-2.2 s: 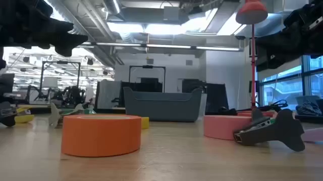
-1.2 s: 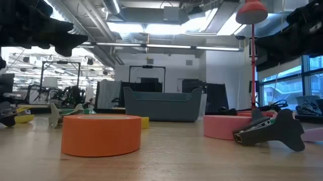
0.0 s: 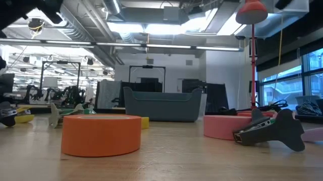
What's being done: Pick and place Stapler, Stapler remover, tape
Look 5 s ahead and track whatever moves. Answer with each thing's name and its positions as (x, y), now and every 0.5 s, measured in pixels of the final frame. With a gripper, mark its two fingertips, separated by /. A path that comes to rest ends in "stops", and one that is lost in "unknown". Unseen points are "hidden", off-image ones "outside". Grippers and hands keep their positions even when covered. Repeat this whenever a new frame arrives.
red tape roll: (251, 117) (251, 117) (251, 117) (251, 117) (251, 117) (251, 117) (240, 100) (214, 59) (163, 37) (152, 77) hidden
robot's right gripper: outside outside (254, 56)/(255, 57) (246, 92)/(249, 93) (248, 115)/(251, 114) (255, 122)/(257, 120) (250, 118)/(251, 118) (211, 64)/(212, 65) (161, 45)/(162, 46) (154, 86)/(154, 86) (148, 112)/(148, 112)

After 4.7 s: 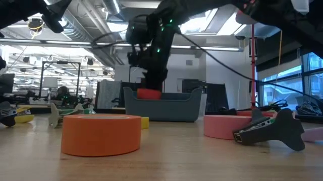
small pink stapler: (285, 118) (285, 118) (285, 118) (285, 118) (285, 118) (285, 118) (285, 118) (285, 118) (285, 118) (285, 118) (276, 108)
robot's left gripper: outside outside outside outside outside (73, 1)/outside (75, 6)/outside stops
robot's right gripper: (149, 99)/(149, 98) (146, 115)/(147, 114) (148, 115)/(151, 114) (146, 84)/(150, 84) (180, 45)/(186, 48) (237, 38)/(246, 40) (286, 76)/(303, 76) (283, 118)/(301, 120) (284, 125)/(303, 127) (284, 124)/(294, 125) (274, 118)/(281, 119)

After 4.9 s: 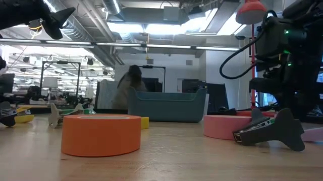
small pink stapler: (285, 118) (239, 68) (206, 80) (180, 88) hidden hidden hidden hidden hidden hidden hidden
translucent white bin: (183, 106) (183, 106) (183, 106) (183, 106) (187, 106) stops
robot's left gripper: (76, 8)/outside (76, 9)/outside (77, 10)/outside (77, 11)/outside (77, 11)/outside (77, 11)/outside (77, 11)/outside (77, 6)/outside (80, 33)/(75, 13) (41, 81)/(25, 70) (38, 92)/(13, 88)
robot's right gripper: (282, 123)/(290, 124) (234, 72)/(239, 73) (192, 68)/(195, 70) (179, 95)/(181, 96) (177, 110)/(180, 111) (178, 111)/(183, 111) (177, 79)/(184, 80) (213, 40)/(220, 43) (238, 54)/(246, 55) (234, 56)/(241, 57) (233, 56)/(240, 57)

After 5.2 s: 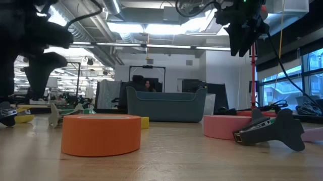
small yellow stapler: (21, 115) (21, 115) (24, 115) (20, 106) (68, 70) (118, 38) hidden hidden hidden hidden hidden
robot's left gripper: (39, 99)/(9, 97) (35, 118)/(1, 121) (32, 122)/(10, 125) (22, 120)/(16, 121) (67, 69)/(64, 68) (139, 47)/(139, 46) (155, 88)/(155, 88) (150, 113)/(150, 113) (153, 107)/(152, 107) (154, 103)/(153, 103) (153, 104)/(152, 105)
robot's right gripper: (233, 56)/(240, 57) (234, 56)/(241, 57) (233, 56)/(240, 57) (234, 56)/(240, 57) (233, 56)/(240, 56) (235, 56)/(242, 56) (239, 57)/(246, 57) stops

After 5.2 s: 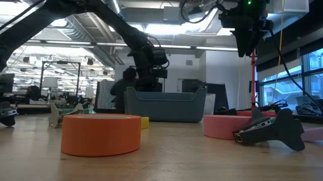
robot's left gripper: (154, 104)/(154, 105) (152, 105)/(151, 105) (153, 92)/(157, 88) (141, 97)/(152, 93) (138, 97)/(155, 93) (148, 95)/(164, 87) (134, 98)/(151, 94) (137, 92)/(154, 89) (123, 64)/(128, 68) (79, 56)/(62, 34) (51, 37)/outside
robot's right gripper: (241, 57)/(247, 56) (241, 57)/(247, 56) (241, 57)/(247, 56) (240, 57)/(247, 56) (237, 57)/(244, 57) (238, 57)/(245, 57) (237, 57)/(244, 57) (236, 57)/(243, 57) (236, 57)/(243, 57) (246, 58)/(253, 57) (249, 57)/(256, 58)

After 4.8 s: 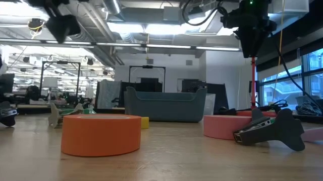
green tape roll: (75, 114) (75, 114) (75, 114) (75, 114) (75, 114) (72, 93) (108, 55) (144, 59) (167, 80) hidden hidden
robot's left gripper: (60, 42)/(34, 8) (65, 49)/(29, 27) (74, 78)/(40, 75) (68, 110)/(35, 115) (76, 117)/(57, 123) (65, 105)/(62, 105) (119, 37)/(118, 37) (148, 56)/(147, 56) (166, 81)/(164, 81) (175, 115)/(173, 115) (183, 114)/(179, 116)
robot's right gripper: (246, 58)/(253, 57) (248, 46)/(254, 51) (234, 42)/(242, 47) (244, 46)/(251, 49) (242, 46)/(250, 49) (239, 47)/(247, 50) (237, 50)/(245, 52) (249, 41)/(258, 42) (249, 23)/(260, 27) stops

